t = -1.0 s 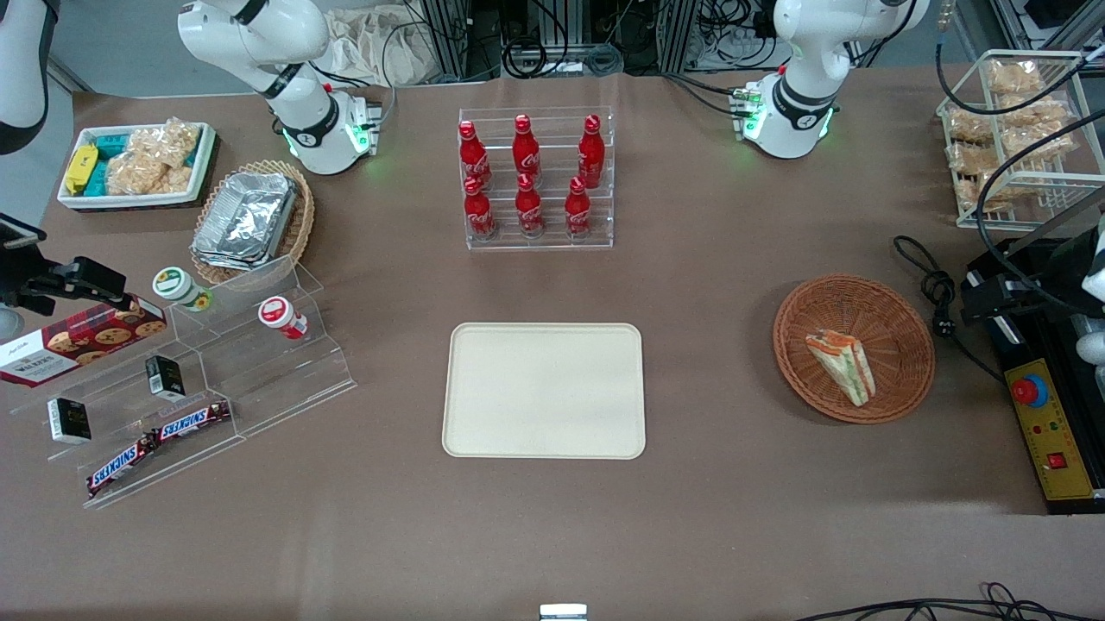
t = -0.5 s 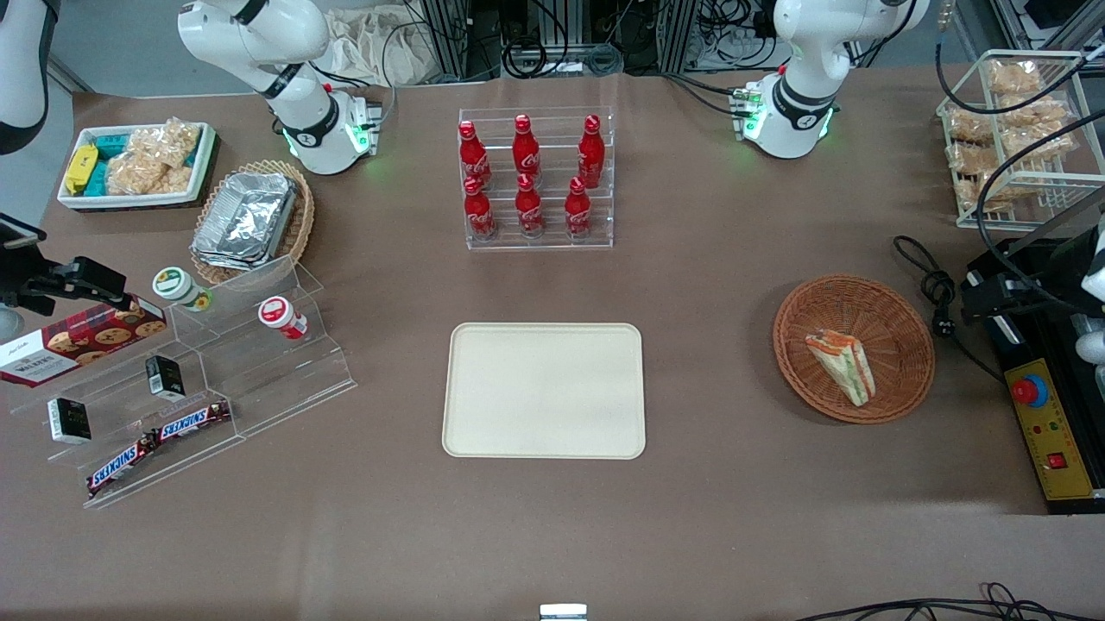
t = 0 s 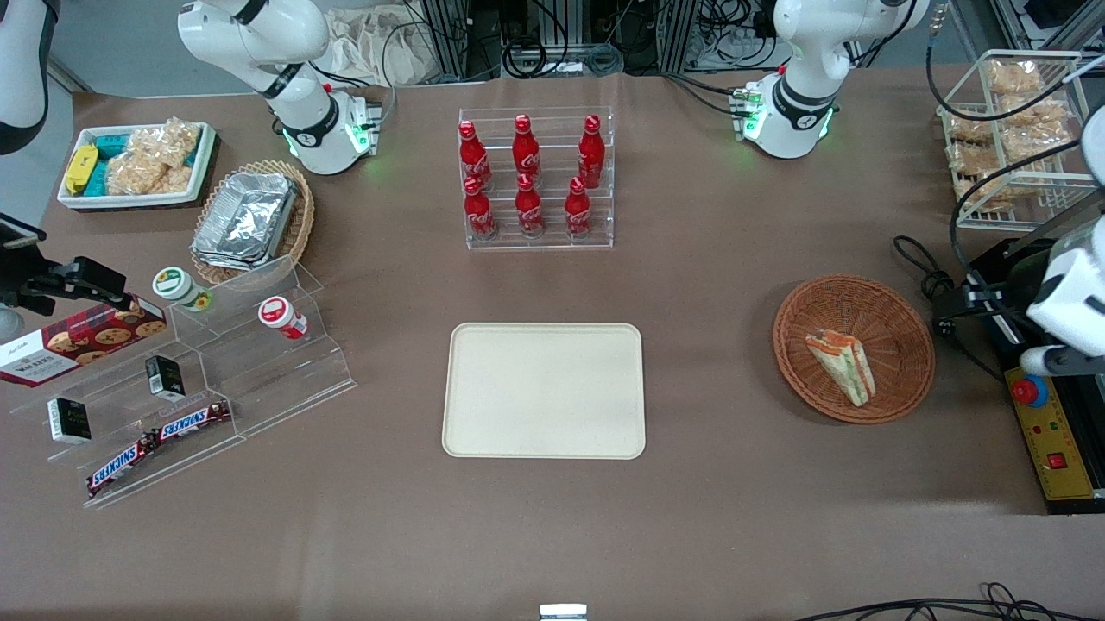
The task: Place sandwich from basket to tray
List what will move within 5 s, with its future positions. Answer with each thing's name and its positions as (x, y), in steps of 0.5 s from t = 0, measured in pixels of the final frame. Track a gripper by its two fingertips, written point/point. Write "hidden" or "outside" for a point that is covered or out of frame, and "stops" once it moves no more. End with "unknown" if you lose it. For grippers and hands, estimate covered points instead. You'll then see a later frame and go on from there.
wrapped triangular sandwich: (841, 364) (841, 364) (841, 364) (841, 364) (849, 360) (884, 341) (810, 345) (730, 355) hidden hidden (615, 392)
gripper: (934, 325)/(1001, 320) (875, 352)/(926, 339) (852, 382)/(892, 359) (832, 380)/(866, 358) (846, 370)/(860, 361) (891, 350)/(904, 343) (817, 344)/(830, 342) (658, 375)/(669, 375) (618, 393)/(627, 393) (602, 391)/(629, 391) (634, 386)/(687, 381)

